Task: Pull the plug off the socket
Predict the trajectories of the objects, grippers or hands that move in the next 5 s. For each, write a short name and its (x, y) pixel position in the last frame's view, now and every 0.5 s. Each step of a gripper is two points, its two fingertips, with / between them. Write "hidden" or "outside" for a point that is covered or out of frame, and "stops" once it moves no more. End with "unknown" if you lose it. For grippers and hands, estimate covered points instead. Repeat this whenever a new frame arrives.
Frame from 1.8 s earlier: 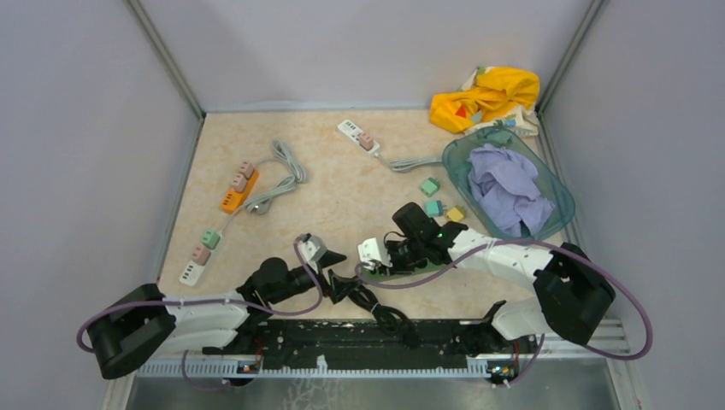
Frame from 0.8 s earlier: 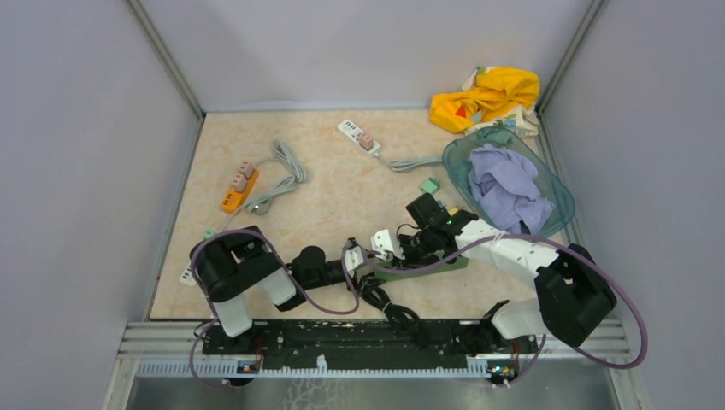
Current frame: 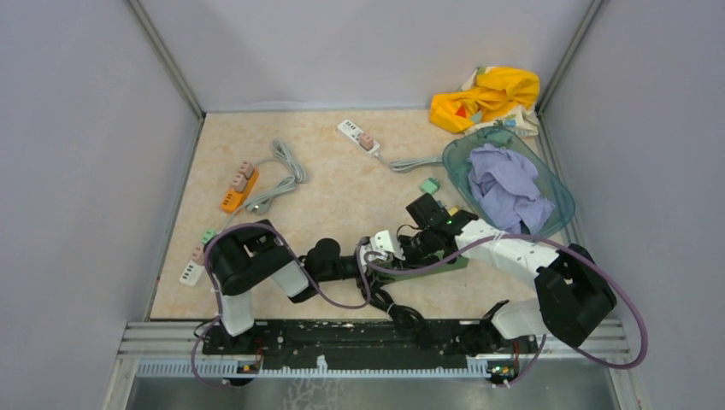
brownish pink plug: hidden hidden (401, 266) (401, 266) (401, 266) (398, 266) (398, 266) (398, 265) (398, 264) (397, 249) hidden
robot's right gripper: (396, 272)/(394, 264) (398, 272)/(395, 264) (400, 268)/(399, 260) (397, 271)/(396, 263) (400, 269)/(398, 260) (397, 271)/(395, 262) (401, 271)/(399, 263) (397, 269)/(396, 261) (402, 273)/(399, 264) (394, 255)/(394, 246) (408, 226)/(411, 218)

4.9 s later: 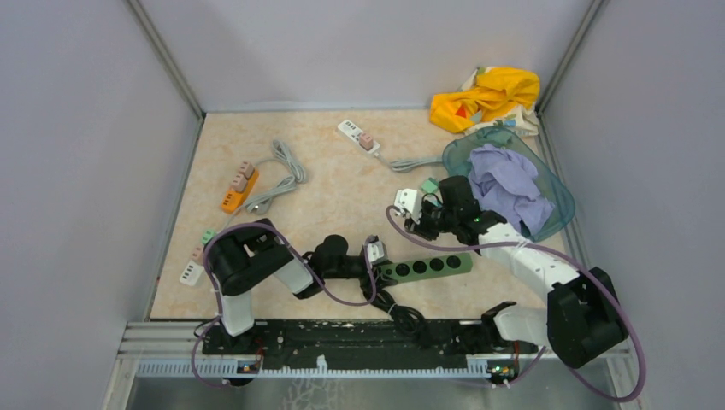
robot's left gripper: (394, 266)/(397, 281) (393, 266)/(396, 281) (393, 266)/(396, 281) (392, 266)/(396, 281) (392, 266)/(395, 281) (390, 266)/(394, 281) (385, 267)/(389, 282) (382, 266)/(387, 281) (380, 266)/(384, 281) (379, 264)/(383, 280) (365, 237)/(380, 266)
robot's right gripper: (408, 228)/(410, 220) (424, 206)/(430, 200) (439, 199)/(446, 194) (436, 204)/(457, 190) (411, 225)/(422, 202) (409, 273)/(404, 243) (407, 283)/(398, 250) (401, 283)/(393, 249) (399, 278)/(394, 250) (397, 277)/(393, 263) (400, 272)/(399, 258)

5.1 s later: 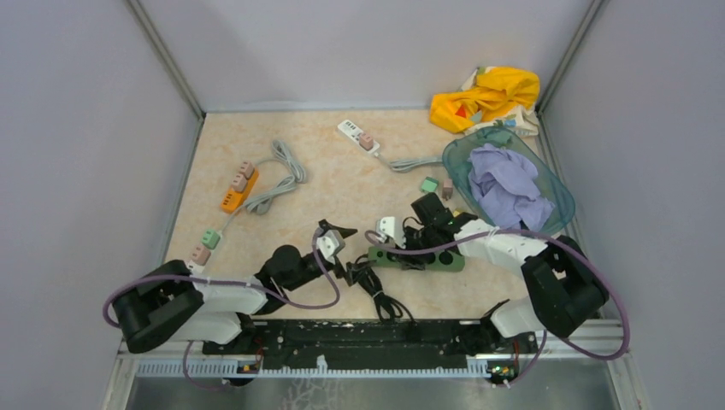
green power strip: (416, 259) (426, 237) (431, 227) stops
robot's left gripper: (359, 232)/(376, 260) (338, 231)/(360, 255) (335, 233)/(357, 256) (336, 236)/(358, 259) (340, 233)/(362, 256) (341, 231)/(364, 251) (337, 234)/(361, 250) (334, 231)/(359, 247) (317, 224)/(341, 233) (314, 224)/(336, 230) (314, 222)/(335, 229)
robot's right gripper: (402, 265)/(403, 251) (410, 231)/(420, 221) (419, 218)/(432, 211) (413, 211)/(433, 200) (410, 207)/(428, 194) (408, 217)/(421, 201) (402, 202)/(414, 183) (393, 181)/(404, 163) (373, 163)/(391, 142) (362, 154)/(381, 138) (361, 157)/(370, 148)

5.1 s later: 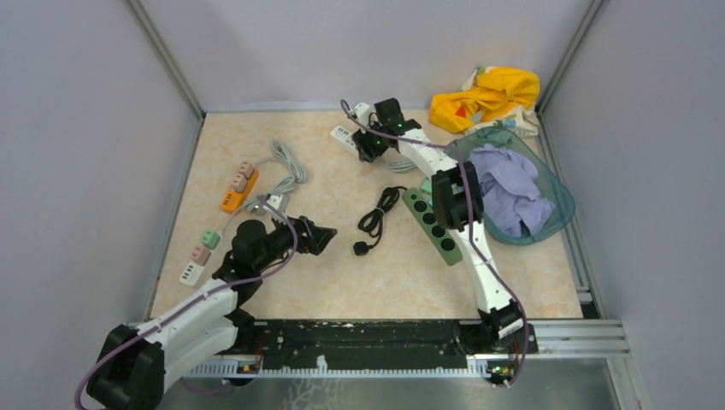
white power strip: (352, 143) (361, 188) (370, 234) (374, 267) (376, 276) stops
pink plug: hidden hidden (395, 246) hidden hidden hidden hidden hidden (393, 268) stops
robot's left gripper: (314, 222)/(335, 229) (310, 217)/(327, 228) (307, 214)/(321, 231) (327, 238)/(335, 259) (330, 243)/(337, 264) (345, 256)/(352, 280) (349, 260)/(357, 287) (358, 267)/(365, 297) (366, 277)/(372, 310) (370, 267)/(379, 295) (370, 270)/(376, 286)
robot's right gripper: (360, 159)/(368, 150) (354, 138)/(358, 124) (387, 223)/(385, 206) (402, 279)/(395, 263) (399, 276)/(393, 260) (401, 280)/(393, 256) (404, 276)/(394, 250) stops

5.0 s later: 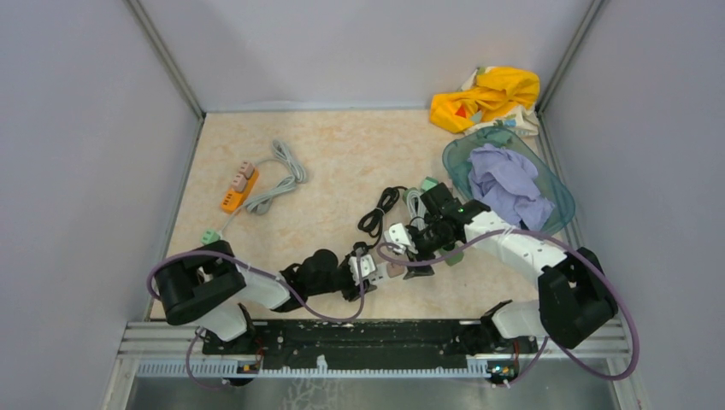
robot's right gripper: (403, 277)/(393, 252) (392, 272)/(389, 265) stops

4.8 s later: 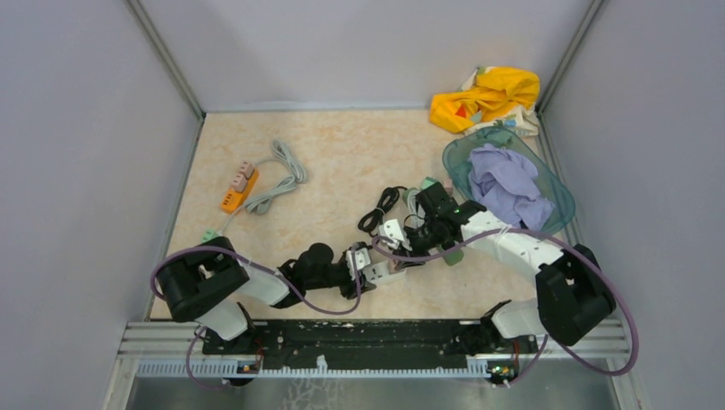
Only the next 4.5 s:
robot's left gripper: (371, 270)/(376, 286) (371, 271)/(376, 287) (368, 267)/(379, 283) (377, 233)/(396, 248) (415, 194)/(436, 189) (437, 174)/(458, 165) (450, 158)/(471, 150) (431, 134)/(450, 124) (410, 104)/(431, 97) (319, 132)/(348, 145)
robot's right gripper: (395, 267)/(392, 259) (395, 262)/(392, 254) (424, 213)/(428, 206) (443, 198)/(450, 192) (437, 203)/(458, 187) (433, 202)/(453, 185) (432, 201)/(452, 184) (432, 201)/(451, 184) (428, 201)/(447, 182) (409, 226)/(414, 192)

